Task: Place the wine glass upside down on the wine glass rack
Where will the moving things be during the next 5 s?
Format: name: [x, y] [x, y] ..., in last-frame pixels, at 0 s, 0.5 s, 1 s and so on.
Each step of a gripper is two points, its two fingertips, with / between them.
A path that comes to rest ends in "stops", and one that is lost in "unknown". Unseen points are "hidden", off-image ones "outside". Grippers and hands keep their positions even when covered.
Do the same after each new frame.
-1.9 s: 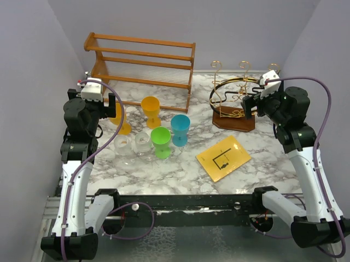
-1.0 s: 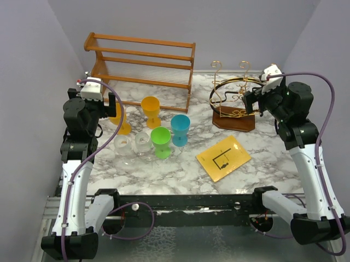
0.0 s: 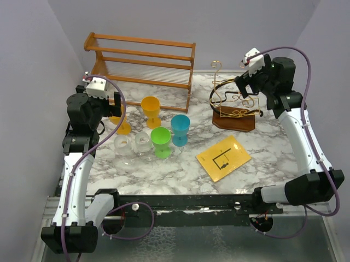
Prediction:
gold wire wine glass rack: [240, 100] [240, 100] [240, 100] [240, 100] [240, 100] [239, 102] [240, 106] [240, 108] [240, 111] [237, 106] [235, 105]
robot's left gripper: [97, 95]/[120, 99] [100, 95]/[122, 100] [101, 95]/[123, 100] [101, 95]/[124, 100] [104, 95]/[125, 101] [109, 96]/[129, 103] [110, 96]/[130, 104] [110, 96]/[130, 105] [110, 97]/[131, 106] stops
robot's right gripper: [239, 84]/[258, 70] [236, 84]/[251, 69] [237, 86]/[246, 75] [238, 83]/[244, 77] [238, 84]/[242, 78] [239, 89]/[242, 84] [239, 95]/[241, 89] [238, 97]/[240, 92] [238, 102]/[240, 97] [233, 95]/[235, 90] [232, 93]/[234, 87]

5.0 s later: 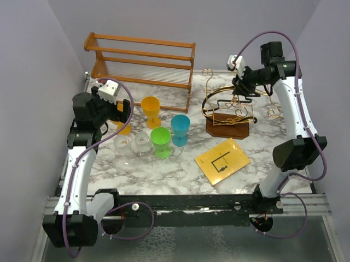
orange wine glass: [119, 118] [119, 118] [119, 118] [119, 118] [119, 118] [119, 118] [118, 115] [115, 89] [141, 57] [164, 51] [176, 50]
robot's left gripper: [113, 99]/[132, 107] [113, 99]/[132, 107] [102, 98]/[123, 102] [91, 101]/[113, 102] [99, 106]/[109, 106] [104, 110]/[109, 110] [108, 108]/[108, 108] [103, 81]/[103, 81] [126, 49]/[126, 50] [156, 41]/[156, 41] [162, 41]/[162, 41]
robot's right gripper: [232, 93]/[234, 87] [228, 99]/[234, 85] [232, 86]/[244, 72] [236, 80]/[252, 65] [232, 76]/[246, 63] [231, 77]/[246, 64] [231, 78]/[245, 64] [228, 70]/[242, 56] [204, 66]/[217, 54] [196, 68]/[204, 64] [197, 66]/[201, 64]

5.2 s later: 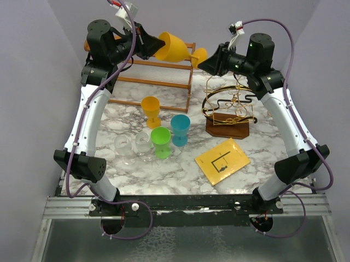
orange wine glass: [178, 50] [182, 55] [198, 52] [236, 46] [264, 46] [263, 53] [257, 64] [250, 76] [251, 84] [256, 85] [261, 84]
robot's left gripper: [164, 41]/[164, 41] [164, 46]/[166, 47] [159, 48]/[170, 54] [151, 51]/[165, 57] [150, 53]/[164, 59] [150, 53]/[164, 59] [150, 55]/[164, 61] stops
robot's right gripper: [198, 66]/[200, 65] [203, 63]/[204, 63] [219, 60]/[220, 60] [257, 49]/[258, 49] [293, 44]/[294, 44] [289, 46]/[290, 46] [273, 57]/[274, 57] [267, 67]/[268, 66] [267, 73]/[268, 72] [274, 74]/[275, 73] [275, 75]/[276, 74]

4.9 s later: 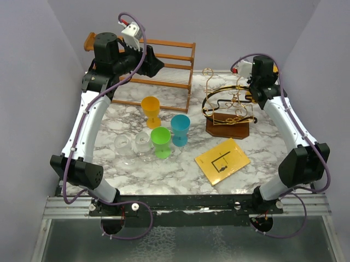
orange wine glass: [261, 84] [260, 81] [256, 82] [254, 83] [254, 84] [258, 85] stops
orange wine glass: [151, 111] [151, 111] [151, 111] [151, 111] [151, 111] [151, 111] [151, 111] [151, 111] [151, 111] [146, 109] [141, 91]
robot's left gripper: [150, 57]/[164, 64] [149, 57]/[163, 63] [149, 57]/[163, 64] [150, 58]/[163, 64] [150, 59]/[163, 65] [149, 61]/[163, 68] [145, 71]/[159, 79] [139, 91]/[151, 98] [143, 103]/[147, 105] [144, 101]/[144, 102] [119, 87]/[119, 87]
robot's right gripper: [276, 75]/[276, 74] [274, 69]/[274, 68] [270, 71]/[270, 70] [267, 72]/[267, 71] [264, 75]/[266, 73] [264, 78]/[267, 73] [258, 78]/[264, 72] [244, 67]/[254, 59] [241, 71]/[251, 63] [240, 72]/[250, 64] [242, 73]/[259, 64]

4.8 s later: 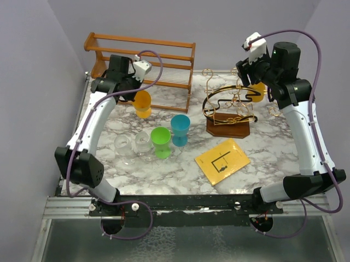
orange wine glass: [142, 104] [141, 71] [164, 52] [189, 50] [197, 52] [202, 52] [210, 50] [223, 43] [227, 44] [226, 52] [227, 64]
robot's left gripper: [134, 94]/[134, 94] [118, 72]/[119, 73] [145, 39]/[145, 40] [172, 42]/[172, 42] [178, 45]/[179, 45] [181, 47]/[182, 48] [168, 52]/[178, 59] [139, 51]/[157, 62] [135, 51]/[153, 63] stops
robot's right gripper: [239, 73]/[252, 64] [238, 73]/[255, 63] [224, 70]/[235, 61] [216, 64]/[225, 59] [217, 62]/[221, 60] [220, 59]/[221, 59] [233, 54]/[234, 54] [251, 39]/[252, 39] [246, 40]/[247, 39] [242, 46]/[243, 45] [240, 52]/[241, 52]

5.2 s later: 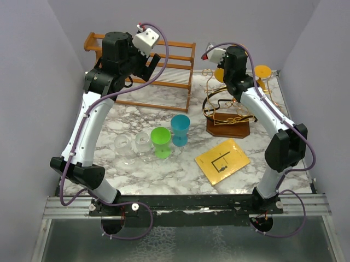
orange wine glass: [227, 67] [226, 73] [225, 77] [225, 79] [227, 82] [230, 82] [231, 82] [232, 80] [230, 78] [229, 81] [227, 83]
robot's right gripper: [241, 53]/[241, 52] [237, 60]/[238, 60] [235, 63]/[236, 62] [237, 65]/[237, 65] [239, 68]/[239, 67] [242, 70]/[242, 69] [245, 69]/[245, 69] [243, 65]/[243, 65] [241, 63]/[242, 62] [237, 66]/[238, 65] [234, 70]/[235, 68]

